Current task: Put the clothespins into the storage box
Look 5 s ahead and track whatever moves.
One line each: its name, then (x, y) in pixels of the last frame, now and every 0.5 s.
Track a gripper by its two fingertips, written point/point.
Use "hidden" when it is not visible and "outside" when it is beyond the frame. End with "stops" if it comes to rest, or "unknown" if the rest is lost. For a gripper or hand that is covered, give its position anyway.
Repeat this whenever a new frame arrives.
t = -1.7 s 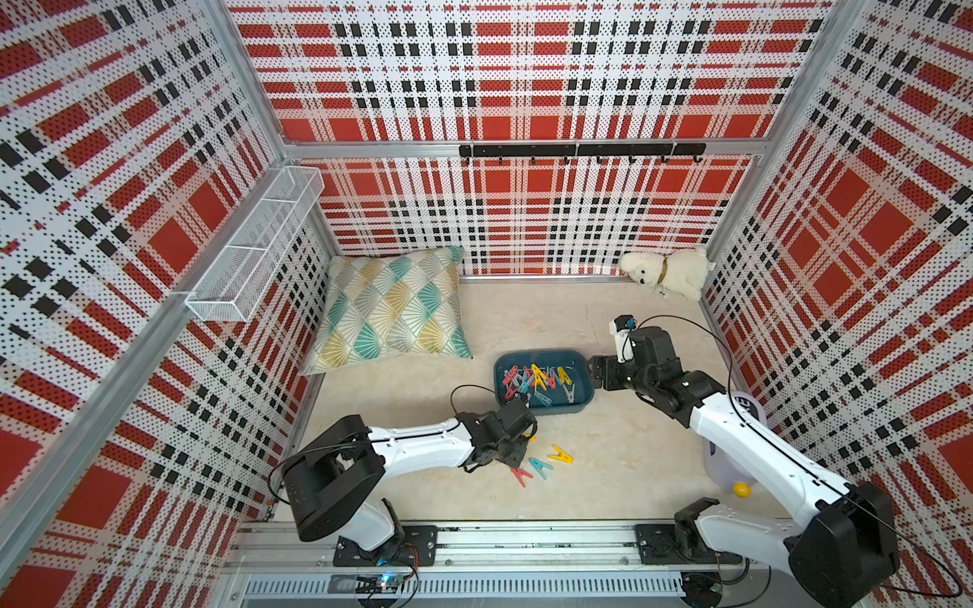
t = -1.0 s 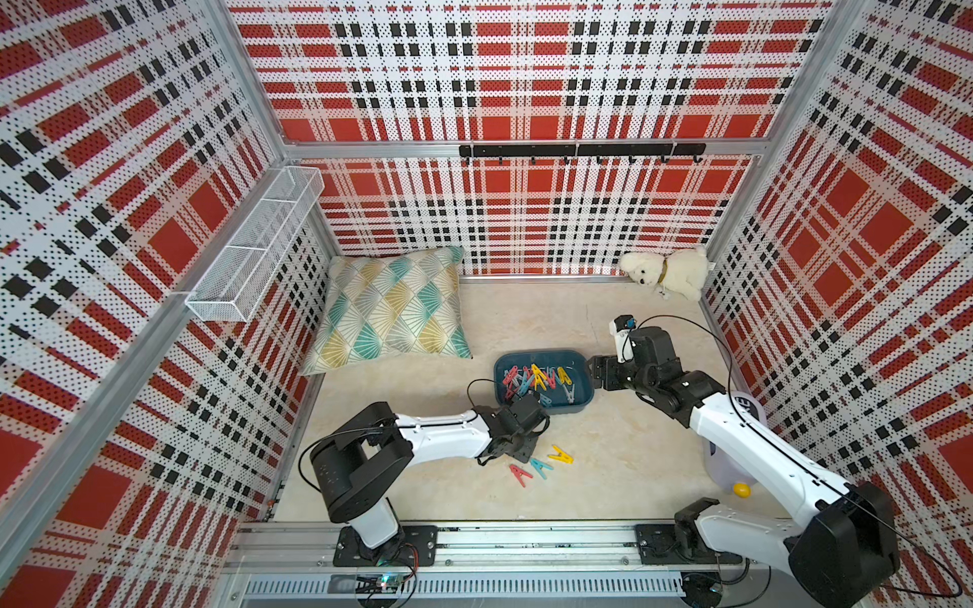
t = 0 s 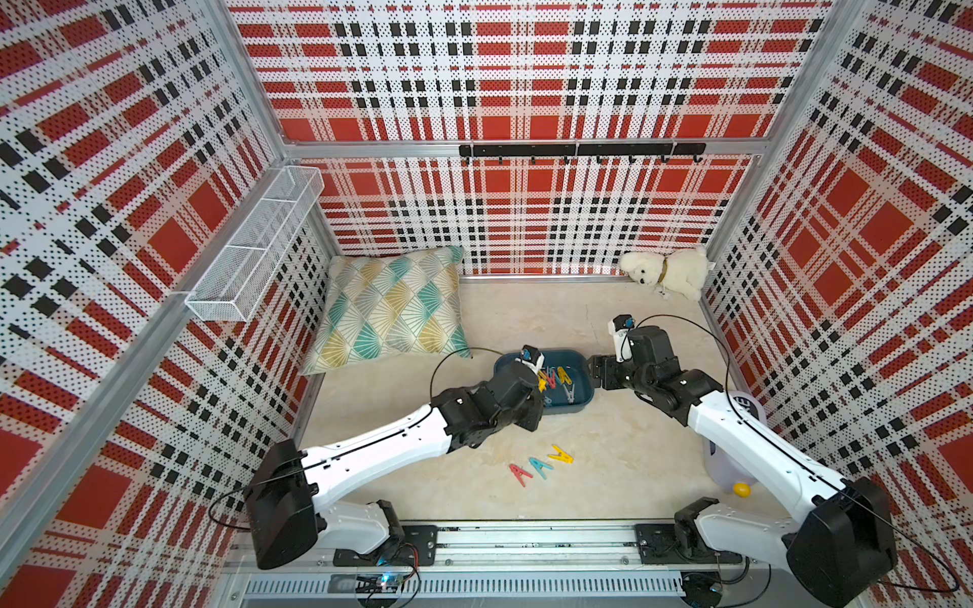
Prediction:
yellow clothespin: (541, 385) hidden hidden hidden hidden hidden (521, 377) stops
robot's left gripper: (536, 398)/(538, 399) (535, 351)/(537, 352) (524, 368)/(526, 369) (520, 382)/(522, 382) (519, 382)/(523, 383) (525, 374)/(535, 375) (517, 366)/(528, 367) (467, 367)/(478, 366) (462, 367)/(473, 365) stops
robot's right gripper: (585, 365)/(614, 363) (583, 363)/(613, 360) (581, 359)/(609, 357) (580, 360)/(608, 357) (580, 360)/(609, 357) (581, 359)/(610, 356) (582, 372)/(612, 368) (564, 437)/(590, 427) (562, 451)/(581, 442) (553, 444)/(569, 436) (551, 449)/(564, 441)

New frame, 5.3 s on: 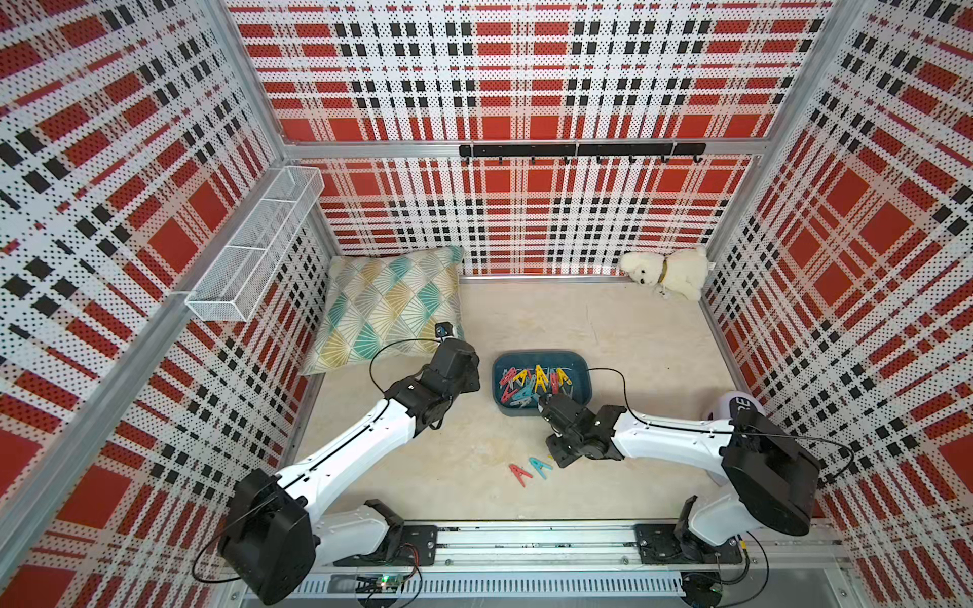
robot's right gripper: (553, 450)/(563, 443) (555, 450)/(561, 446) (560, 440)/(565, 437) (558, 453)/(572, 444) (557, 451)/(568, 444) (557, 451)/(564, 446) (560, 447)/(563, 445) (549, 388)/(551, 387) (566, 368)/(568, 367) (563, 363)/(566, 362) (557, 364)/(569, 361)

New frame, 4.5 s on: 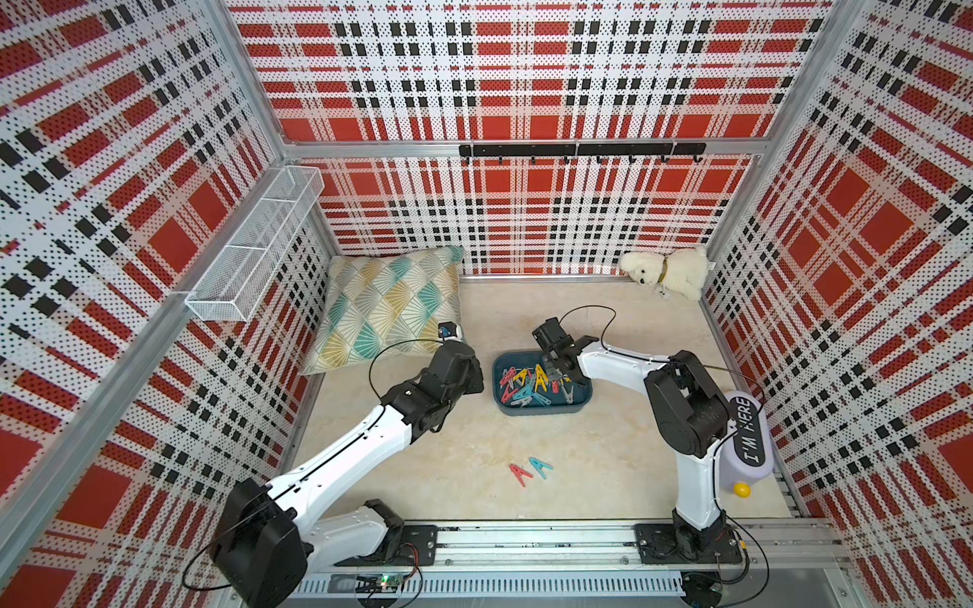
teal clothespin: (540, 467) (540, 467) (540, 467) (540, 467) (540, 467) (539, 462) (534, 451) (529, 441) hidden hidden hidden
robot's left gripper: (466, 366)/(477, 365) (464, 359)/(476, 358) (460, 357)/(472, 355) (462, 352)/(474, 350) (461, 351)/(473, 350) (461, 351)/(472, 350) stops
robot's right gripper: (563, 363)/(566, 362) (557, 364)/(569, 361) (542, 376)/(556, 370) (546, 453)/(557, 442) (549, 471)/(559, 460) (547, 473)/(555, 464) (547, 467)/(548, 465) (532, 430)/(534, 428) (542, 391)/(543, 390) (565, 379)/(566, 379) (577, 383)/(578, 383)

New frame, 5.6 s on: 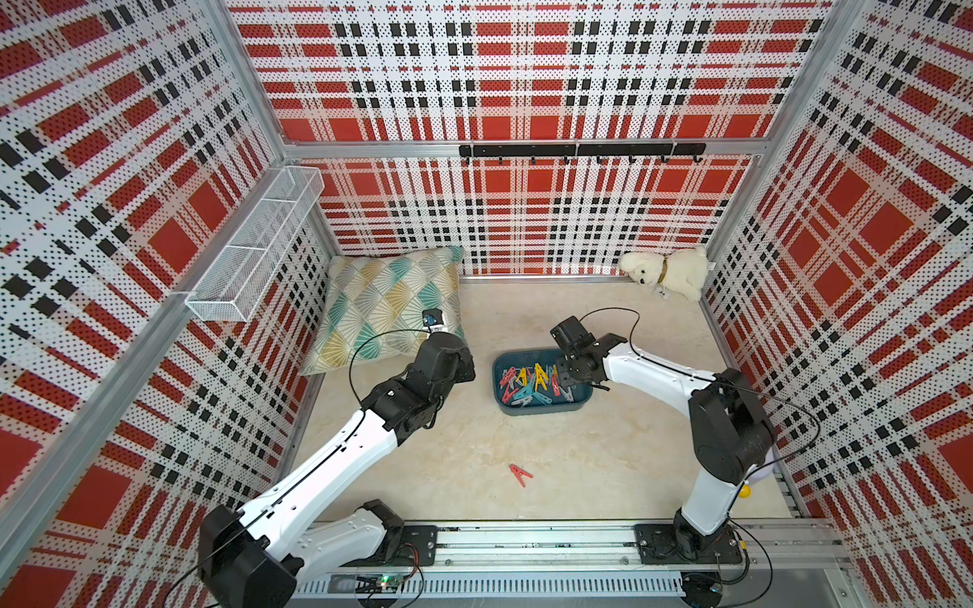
red clothespin: (520, 474) (520, 474) (520, 474) (520, 474) (517, 471) (536, 411) (550, 368) hidden hidden (569, 371) (569, 371)
robot's left gripper: (454, 350)/(465, 348) (456, 352)/(468, 351) (435, 348)/(446, 344) (434, 351)/(445, 347) (439, 353)/(450, 349) (440, 351)/(450, 348) (462, 351)/(473, 348) (463, 353)/(474, 351) (461, 354)/(473, 352) (465, 358)/(477, 357) (415, 337)/(436, 327)
robot's right gripper: (568, 373)/(579, 371) (531, 412)/(542, 403) (532, 470)/(540, 458) (527, 481)/(534, 470) (527, 477)/(528, 475) (537, 432)/(538, 432) (567, 376)/(568, 376) (571, 375)/(572, 374) (569, 373)/(576, 372) (566, 348)/(590, 347) (623, 330)/(661, 337)

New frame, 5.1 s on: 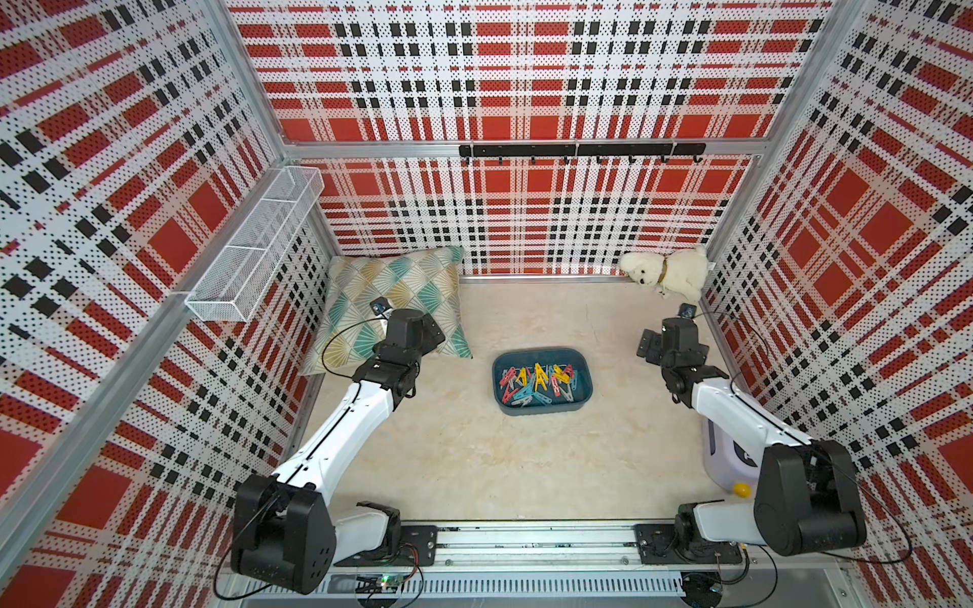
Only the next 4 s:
robot's left gripper: (396, 342)/(430, 322) (363, 344)/(402, 327) (372, 354)/(411, 345) (387, 355)/(427, 353) (381, 362)/(419, 359) (376, 353)/(415, 348) stops

